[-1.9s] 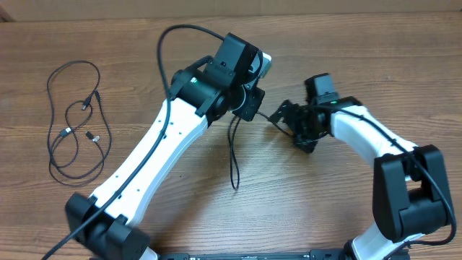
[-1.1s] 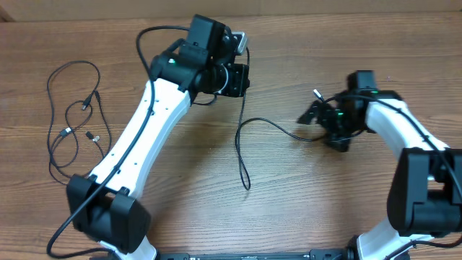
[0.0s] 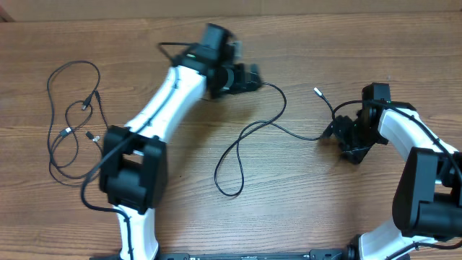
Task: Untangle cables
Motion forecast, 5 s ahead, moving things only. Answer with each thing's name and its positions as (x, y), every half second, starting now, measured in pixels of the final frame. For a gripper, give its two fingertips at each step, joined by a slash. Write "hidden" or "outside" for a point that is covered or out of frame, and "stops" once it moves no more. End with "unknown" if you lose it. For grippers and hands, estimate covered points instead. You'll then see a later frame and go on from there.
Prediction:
black cable with silver plug: (263, 135) (264, 135) (266, 135) (267, 135) (255, 143) (248, 131) (282, 124) (288, 124) stops
robot's left gripper: (229, 89)/(258, 82) (177, 100)/(203, 83) (177, 100)/(202, 83) (177, 100)/(202, 83) (177, 100)/(202, 83) (177, 100)/(202, 83) (177, 100)/(202, 83) (177, 100)/(202, 83) (177, 100)/(202, 83) (177, 100)/(202, 83) (179, 103)/(205, 86)
robot's right gripper: (322, 138)/(340, 155) (275, 125)/(295, 137) (237, 128)/(252, 133) (241, 134)/(245, 136) (210, 139)/(210, 139) (217, 121)/(217, 121) (274, 122)/(274, 122) (279, 125)/(281, 126) (269, 118)/(290, 132) (291, 114)/(319, 131) (372, 123)/(393, 151)

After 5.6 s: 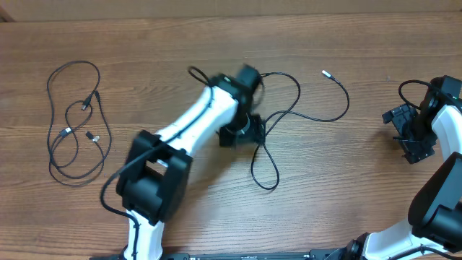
black cable with silver plug: (288, 123) (266, 130) (244, 137) (229, 142) stops
robot's left gripper: (235, 144)/(260, 142) (245, 180)/(245, 180) (181, 163)/(181, 163) (157, 159)/(165, 161) (170, 157)/(185, 162) (219, 107)/(220, 107) (230, 98)/(241, 102) (238, 112)/(250, 120) (237, 130)/(245, 142) (239, 133)/(245, 144) (244, 137)/(246, 142)
robot's right gripper: (386, 125)/(405, 155) (386, 125)/(405, 154) (386, 125)/(405, 155) (386, 125)/(405, 154) (386, 125)/(405, 155) (386, 125)/(405, 155) (386, 125)/(405, 155) (386, 125)/(405, 155) (371, 123)/(385, 154) (331, 136)/(351, 164) (305, 136)/(325, 162)

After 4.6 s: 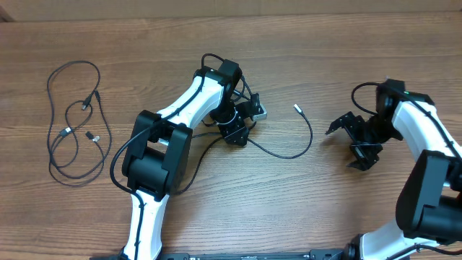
black cable with silver plug: (227, 144) (227, 144) (220, 144) (216, 142) (211, 141) (206, 142) (204, 147) (200, 151) (201, 149) stops
robot's left gripper: (240, 134)/(245, 144) (244, 137)/(246, 142) (243, 137)/(246, 143) (243, 140)/(245, 146) (246, 138)/(249, 144) (246, 139)/(246, 140) (245, 137)/(245, 137) (237, 121)/(237, 121) (227, 109)/(227, 109) (226, 119)/(244, 130) (206, 140)/(224, 150)
robot's right gripper: (327, 136)/(347, 164) (299, 138)/(318, 164) (282, 115)/(297, 141) (271, 106)/(287, 130) (266, 104)/(280, 126) (272, 104)/(284, 125) (304, 103)/(311, 128) stops

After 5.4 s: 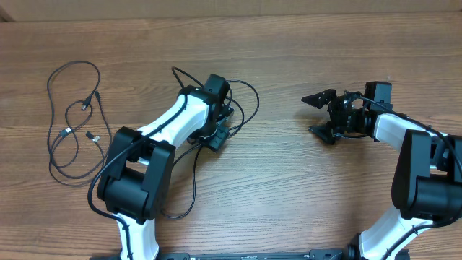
black cable with silver plug: (203, 147) (213, 145) (215, 129) (218, 119) (220, 113) (220, 109) (222, 108) (224, 107) (226, 107) (229, 108) (230, 108)
robot's left gripper: (202, 139)/(217, 147) (210, 145)/(210, 145) (207, 122)/(207, 122) (185, 68)/(186, 68) (196, 95)/(211, 100) (186, 123)/(215, 127) (193, 137)/(213, 136) (192, 136)/(223, 133) (197, 137)/(226, 132) (213, 138)/(222, 137) (223, 137)/(223, 137)

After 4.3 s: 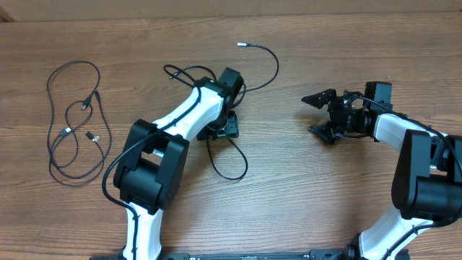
black cable with silver plug: (228, 107) (230, 110) (231, 104) (180, 100) (129, 96) (89, 94) (92, 101) stops
robot's left gripper: (207, 138)/(227, 136) (220, 138)/(220, 138) (221, 121)/(221, 121) (177, 93)/(177, 93) (99, 77)/(99, 77) (59, 99)/(60, 99) (55, 107)/(72, 99) (89, 91)/(91, 90) (140, 86)/(147, 84) (160, 109)/(191, 105) (161, 110)/(192, 106)

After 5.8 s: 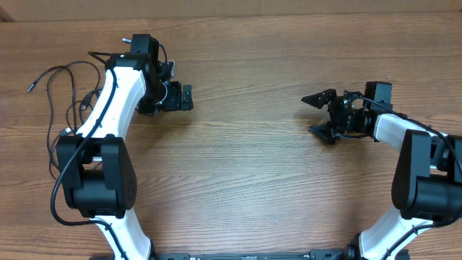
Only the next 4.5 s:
robot's left gripper: (161, 110)/(192, 106) (161, 110)/(192, 106) (161, 110)/(192, 106) (161, 110)/(192, 106) (161, 110)/(192, 106) (161, 110)/(192, 106) (161, 110)/(192, 106) (161, 110)/(192, 106) (169, 109)/(200, 107) (175, 86)/(213, 92)

